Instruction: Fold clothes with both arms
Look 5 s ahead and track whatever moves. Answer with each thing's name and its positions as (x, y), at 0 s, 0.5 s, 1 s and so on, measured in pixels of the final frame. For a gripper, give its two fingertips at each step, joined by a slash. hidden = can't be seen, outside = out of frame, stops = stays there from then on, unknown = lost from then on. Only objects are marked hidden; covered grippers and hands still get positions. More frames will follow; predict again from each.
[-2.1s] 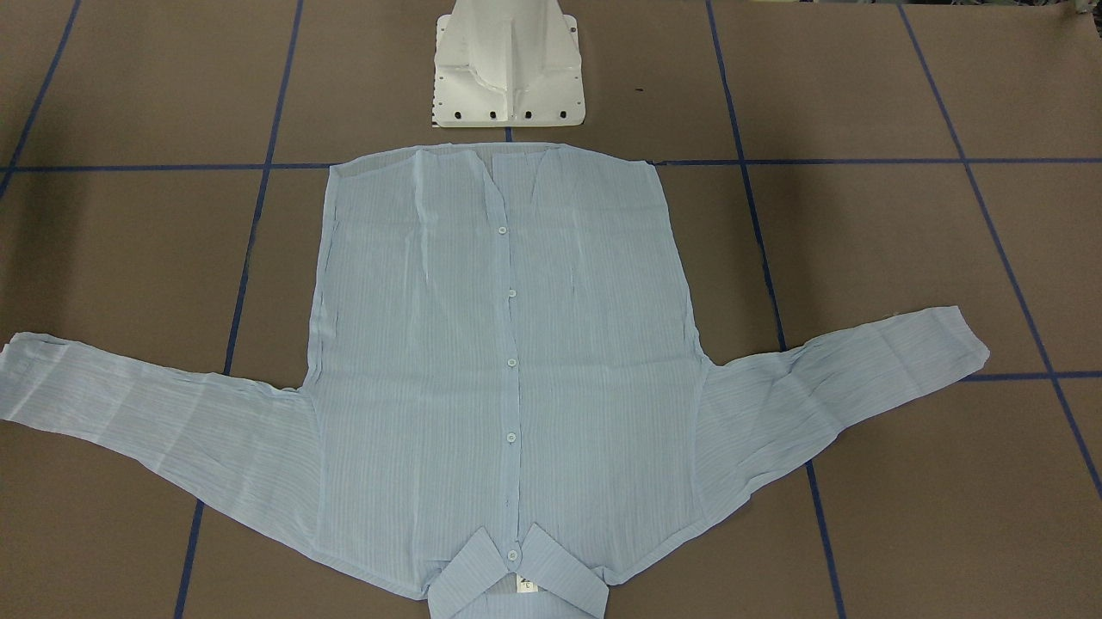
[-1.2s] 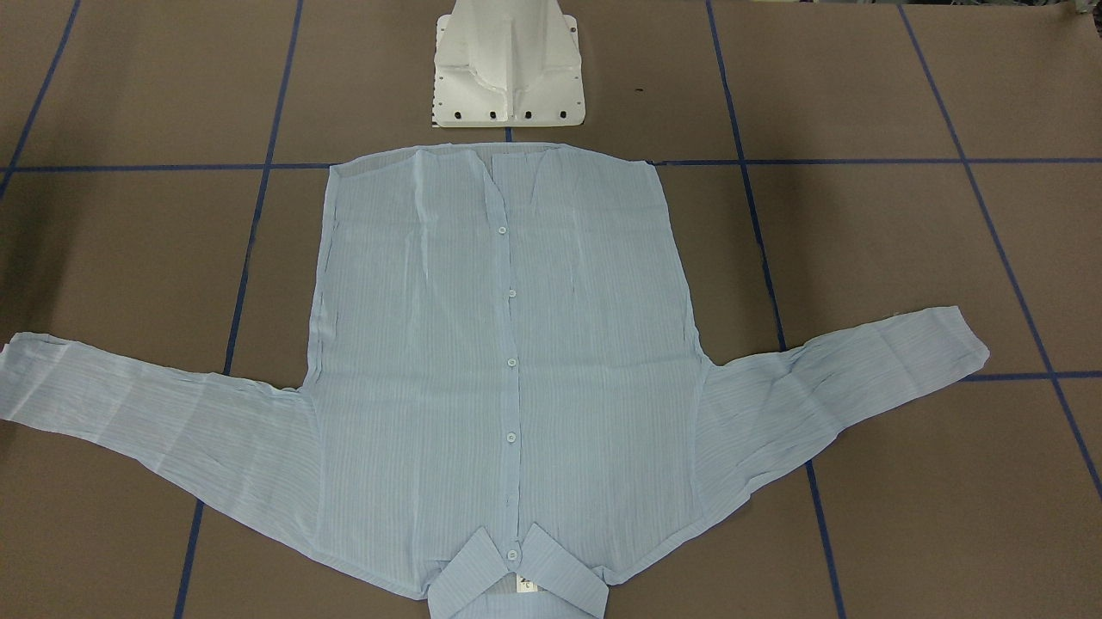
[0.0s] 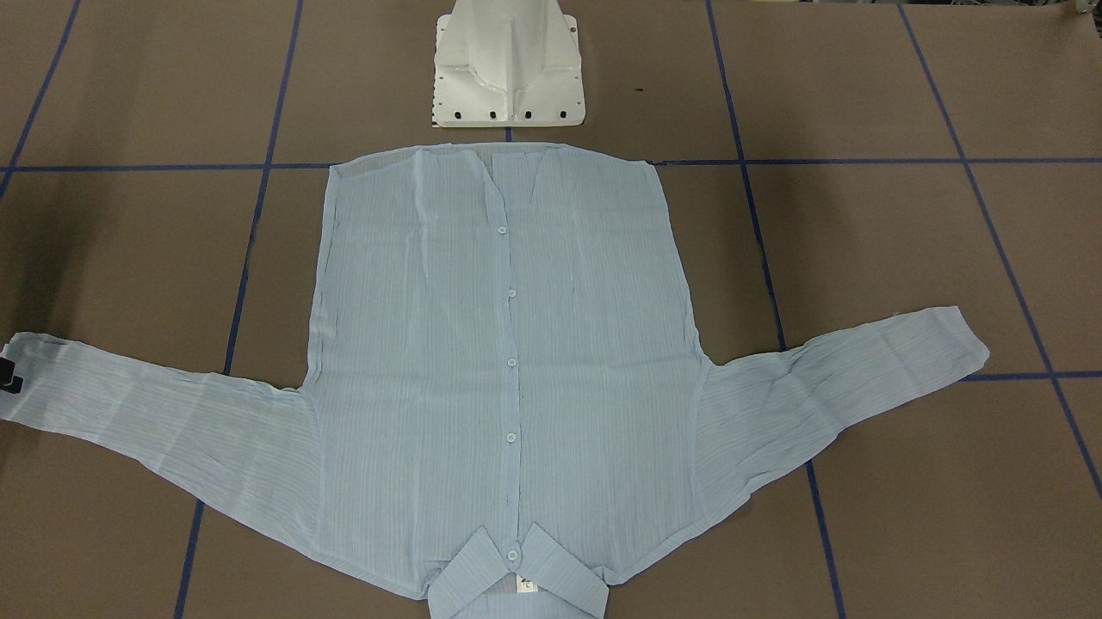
light blue button-up shirt: (496, 382) (493, 382) (492, 382) (507, 380) (521, 378) (528, 377) (535, 376) stops
robot's left gripper: outside outside outside outside outside outside outside outside/(1065, 234) (1048, 293)/(988, 277) (999, 328)/(948, 325) (1000, 341)/(953, 340)
robot's right gripper: (19, 388)/outside (8, 391)/outside outside (97, 402)/(97, 402) (365, 401)/(364, 401) (536, 402)/(535, 401) (597, 393)/(596, 393) (637, 387)/(603, 383) (601, 361)/(537, 352) (553, 346)/(492, 338) (548, 346)/(488, 338)

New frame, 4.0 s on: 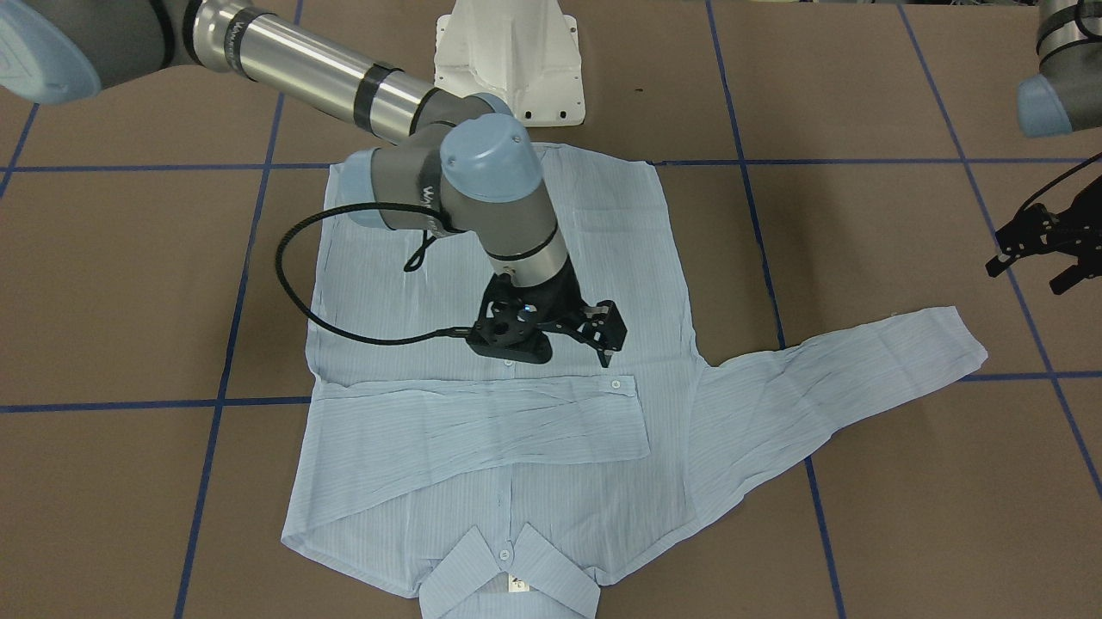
light blue button-up shirt: (541, 375) (541, 375) (541, 375) (541, 375) (541, 375) (541, 375) (533, 375) (520, 375) (507, 375) stops
robot's left gripper: (1049, 290)/(990, 273) (1000, 327)/(949, 323) (999, 341)/(953, 339) (997, 349)/(953, 349) (987, 349)/(947, 349) (969, 351)/(951, 350) (919, 350)/(919, 350) (704, 331)/(704, 331) (496, 355)/(495, 356) (415, 348)/(414, 348) (396, 317)/(351, 321)
robot's right gripper: (607, 363)/(543, 354) (554, 346)/(493, 338) (548, 346)/(488, 338) (547, 345)/(487, 337) (544, 345)/(485, 337) (543, 345)/(484, 337) (526, 340)/(467, 333) (373, 325)/(315, 322) (265, 322)/(207, 319) (251, 324)/(193, 320) (258, 317)/(201, 311)

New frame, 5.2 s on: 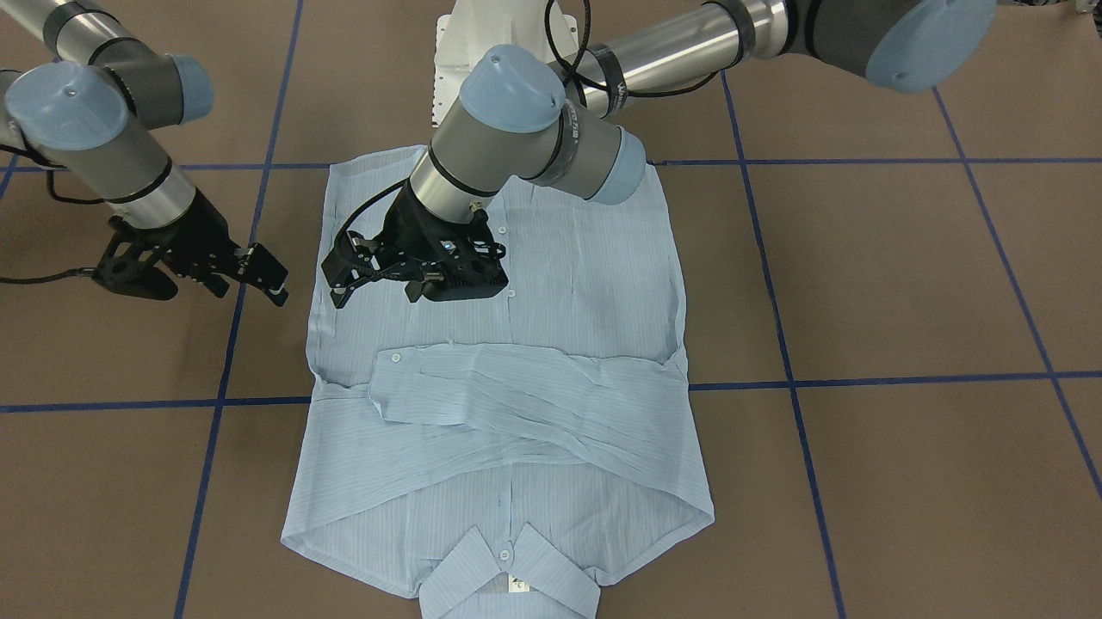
robot's left gripper: (406, 300)/(340, 303) (455, 263)/(393, 258) (458, 250)/(396, 241) (458, 246)/(396, 235) (478, 242)/(419, 230) (538, 214)/(486, 208) (621, 149)/(574, 153) (649, 154)/(604, 164) (658, 159)/(620, 170) (659, 163)/(625, 173) (655, 168)/(632, 175)
robot's right gripper: (283, 302)/(228, 294) (326, 224)/(280, 211) (346, 189)/(306, 172) (350, 185)/(314, 170) (343, 181)/(329, 175) (340, 173)/(340, 173) stops

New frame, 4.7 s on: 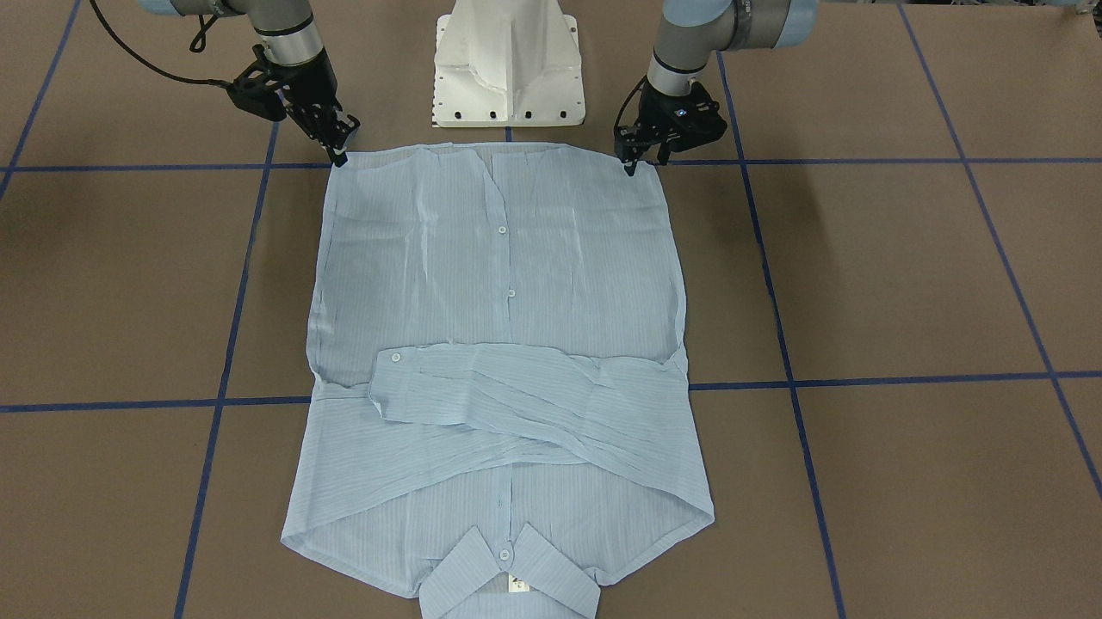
light blue button-up shirt: (499, 375) (499, 374) (499, 373) (498, 364) (496, 362) (496, 380) (496, 397) (496, 411) (497, 419) (498, 428) (498, 430)
robot's left gripper: (659, 165)/(627, 175) (652, 169)/(635, 175) (644, 169)/(640, 170) (636, 151)/(636, 152) (634, 112)/(634, 112) (660, 162)/(660, 162) (673, 239)/(673, 239) (677, 325)/(677, 325) (679, 397)/(679, 397) (684, 444)/(684, 444) (687, 476)/(687, 476)
robot's right gripper: (342, 167)/(341, 167) (342, 166)/(342, 166) (342, 161)/(342, 161) (341, 143)/(341, 143) (336, 99)/(336, 99) (318, 129)/(318, 129) (302, 221)/(301, 220) (298, 313)/(298, 313) (290, 391)/(289, 390) (278, 447)/(278, 447) (271, 469)/(271, 469)

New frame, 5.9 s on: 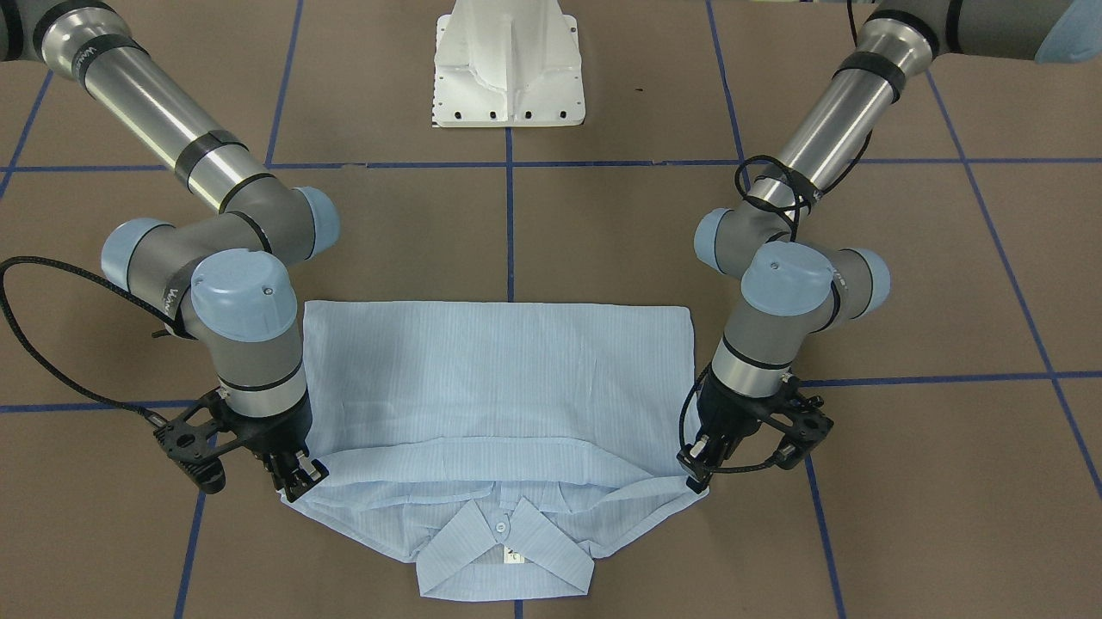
light blue button-up shirt: (498, 433) (497, 433) (496, 433) (496, 433) (492, 420) (488, 407) (484, 394) (446, 284) (439, 266) stops
robot's left gripper: (697, 488)/(694, 490) (726, 488)/(713, 496) (731, 461)/(718, 468) (729, 455)/(716, 462) (732, 454)/(720, 461) (732, 453)/(719, 460) (724, 450)/(711, 456) (697, 407)/(684, 413) (690, 326)/(674, 332) (665, 253)/(644, 259) (618, 243)/(594, 252)
robot's right gripper: (296, 497)/(286, 487) (322, 448)/(299, 430) (331, 346)/(301, 323) (331, 329)/(303, 306) (328, 324)/(303, 304) (320, 313)/(318, 311) (341, 228)/(340, 227) (372, 89)/(371, 89) (383, 50)/(362, 41) (381, 108)/(339, 82) (381, 184)/(343, 152)

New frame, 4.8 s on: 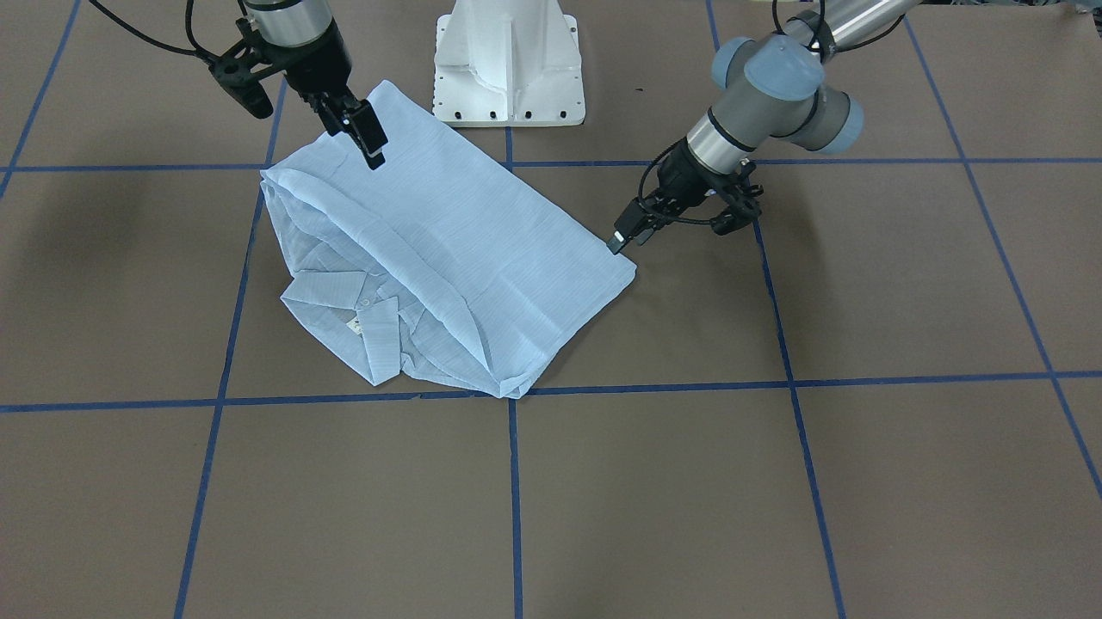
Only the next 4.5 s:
light blue button-up shirt: (436, 260) (436, 260) (436, 260) (446, 269) (487, 306) (527, 343) (535, 351) stops
robot's left gripper: (636, 244)/(613, 252) (608, 247)/(585, 256) (604, 254)/(588, 261) (601, 264)/(600, 264) (646, 345)/(646, 345) (669, 476)/(669, 476) (702, 450)/(672, 462) (780, 409)/(738, 421) (804, 381)/(761, 388) (818, 334)/(775, 335)
robot's right gripper: (378, 164)/(339, 134) (380, 190)/(343, 158) (382, 191)/(344, 159) (382, 190)/(345, 158) (383, 190)/(345, 158) (399, 202)/(360, 170) (445, 213)/(399, 188) (484, 202)/(427, 195) (501, 207)/(445, 211) (499, 207)/(444, 212)

